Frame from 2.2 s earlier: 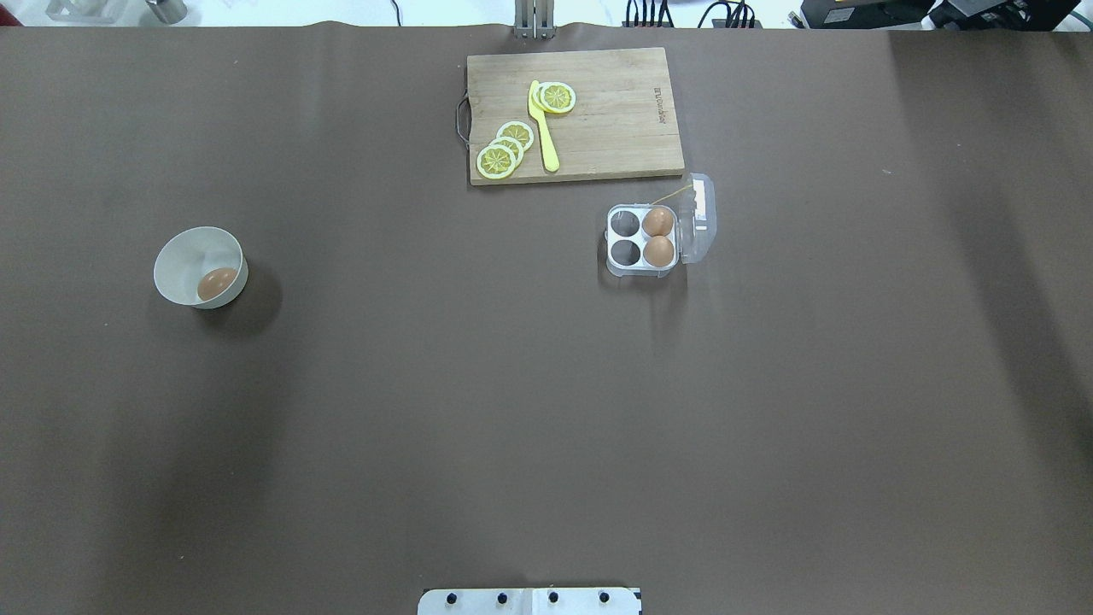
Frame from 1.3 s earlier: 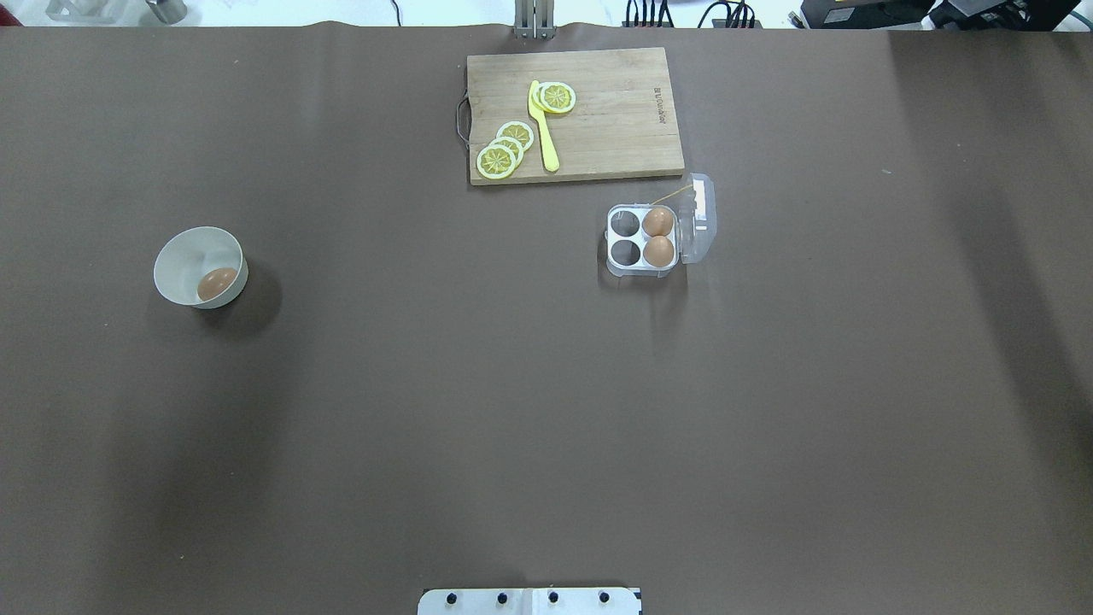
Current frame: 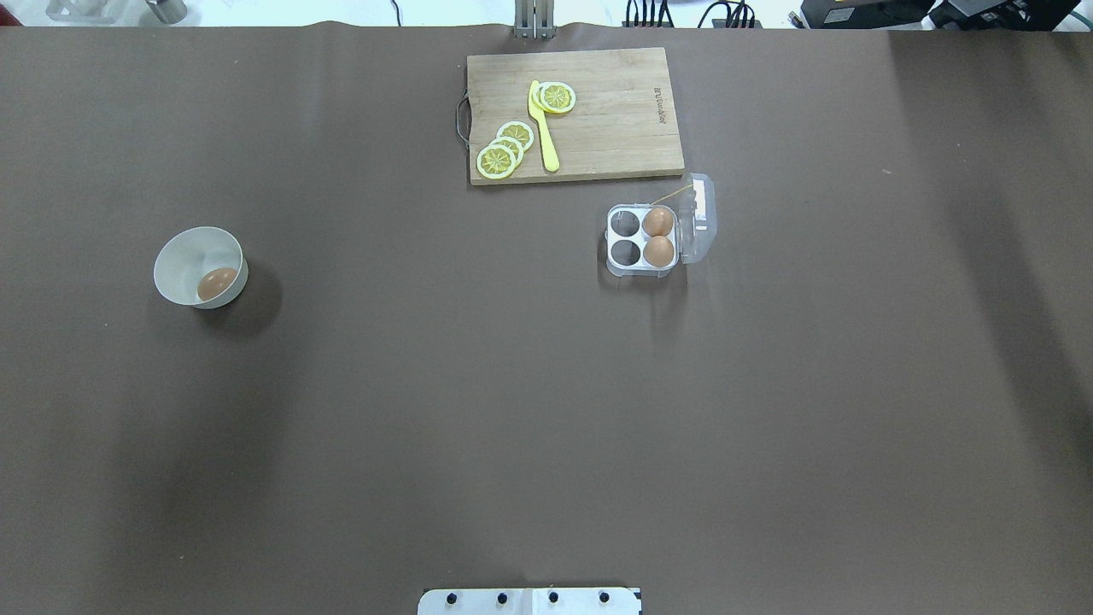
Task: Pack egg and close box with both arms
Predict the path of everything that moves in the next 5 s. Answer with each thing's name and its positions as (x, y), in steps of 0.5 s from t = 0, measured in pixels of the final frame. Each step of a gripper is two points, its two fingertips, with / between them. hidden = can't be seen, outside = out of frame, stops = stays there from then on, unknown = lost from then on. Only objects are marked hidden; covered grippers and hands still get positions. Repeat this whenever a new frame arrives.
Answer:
robot's left gripper: outside outside outside outside outside/(51, 189) (93, 209)/(161, 216) (137, 230)/(195, 237) (157, 241)/(207, 249) (179, 249)/(227, 258) stops

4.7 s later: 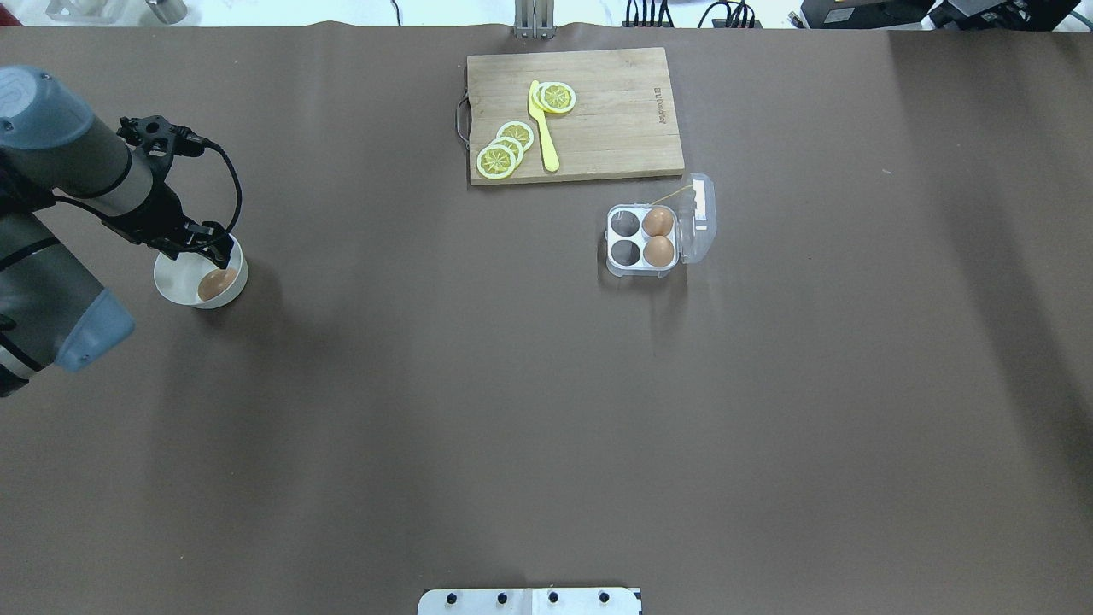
robot's left gripper: (179, 254)/(225, 263) (177, 257)/(223, 266) (178, 258)/(224, 267) (183, 264)/(229, 272) (189, 274)/(234, 283) (191, 279)/(236, 288) stops

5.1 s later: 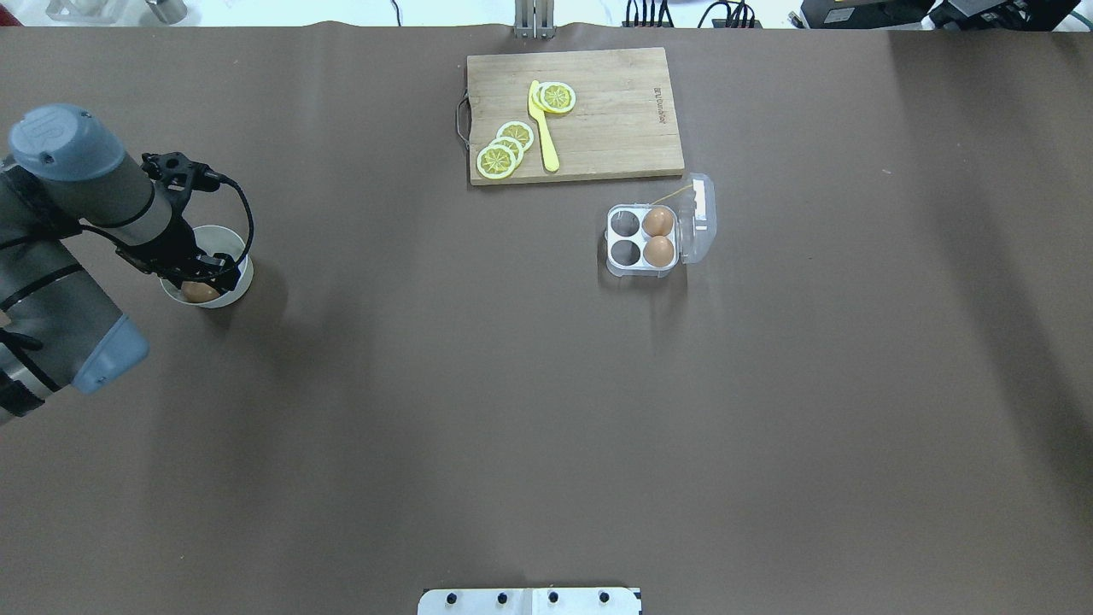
brown egg: (200, 290) (198, 290) (199, 288) (201, 280) (195, 236) (269, 191) (390, 192) (493, 199) (581, 199) (619, 203) (634, 227)
robot's left gripper: (186, 284)/(229, 293) (186, 285)/(226, 294) (188, 284)/(228, 293) (186, 275)/(227, 283) (178, 233)/(222, 239) (246, 185)/(291, 184) (372, 197)/(416, 187) (475, 203)/(518, 189) (558, 199)/(601, 185) (597, 201)/(639, 189) (608, 227)/(649, 217)

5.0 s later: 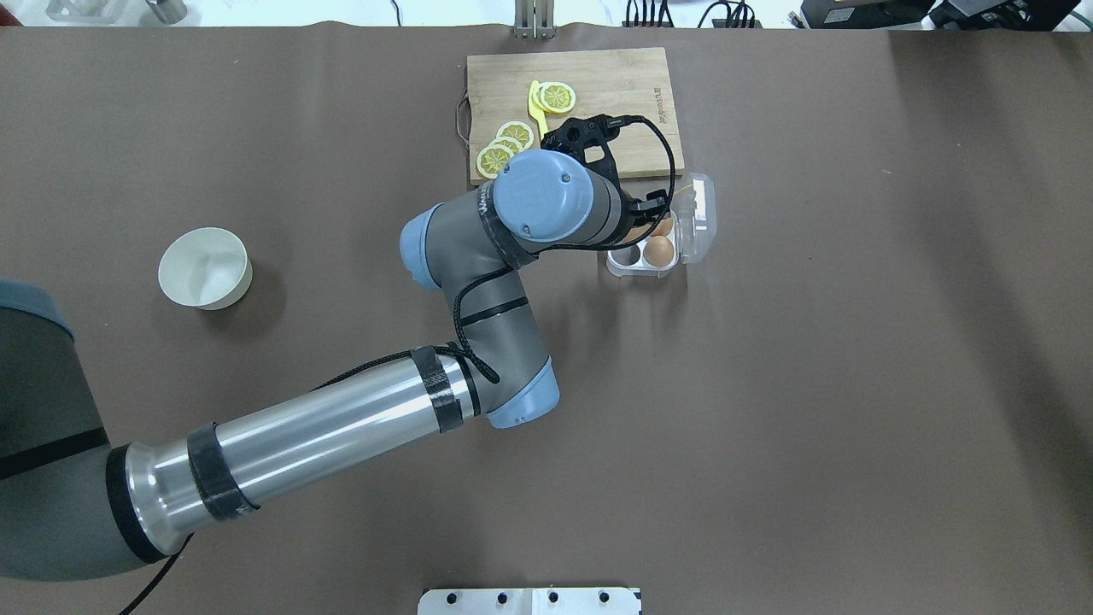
robot's left gripper: (608, 225)/(649, 215) (614, 229)/(655, 220) (610, 224)/(655, 215) (569, 192)/(628, 178) (500, 150)/(561, 132) (332, 140)/(400, 129) (206, 126)/(274, 118) (157, 110)/(224, 101) (147, 103)/(215, 93) stops
robot's right gripper: outside outside outside outside outside (1067, 194)/outside (927, 204)/(966, 208) (806, 218)/(806, 218) (751, 223)/(751, 223) (721, 220)/(721, 220) (659, 213)/(659, 213)

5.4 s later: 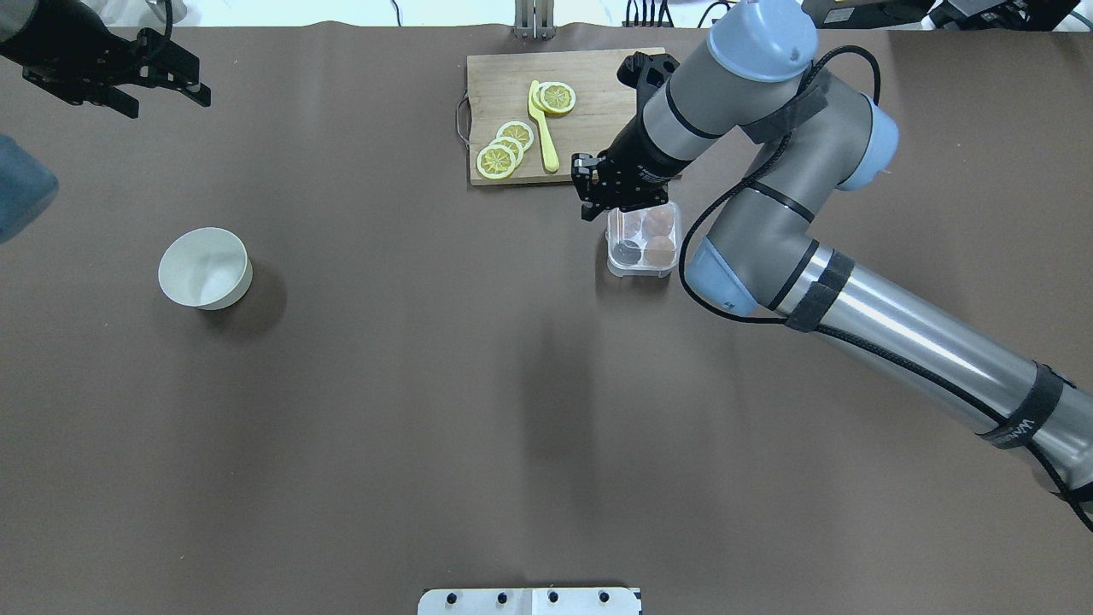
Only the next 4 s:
robot's left gripper: (139, 110)/(206, 100) (112, 118)/(180, 108) outside/(63, 109) outside outside outside outside outside outside
robot's right gripper: (584, 213)/(584, 213) (560, 184)/(593, 195) (742, 141)/(813, 147) (980, 166)/(1053, 151) outside outside outside outside outside

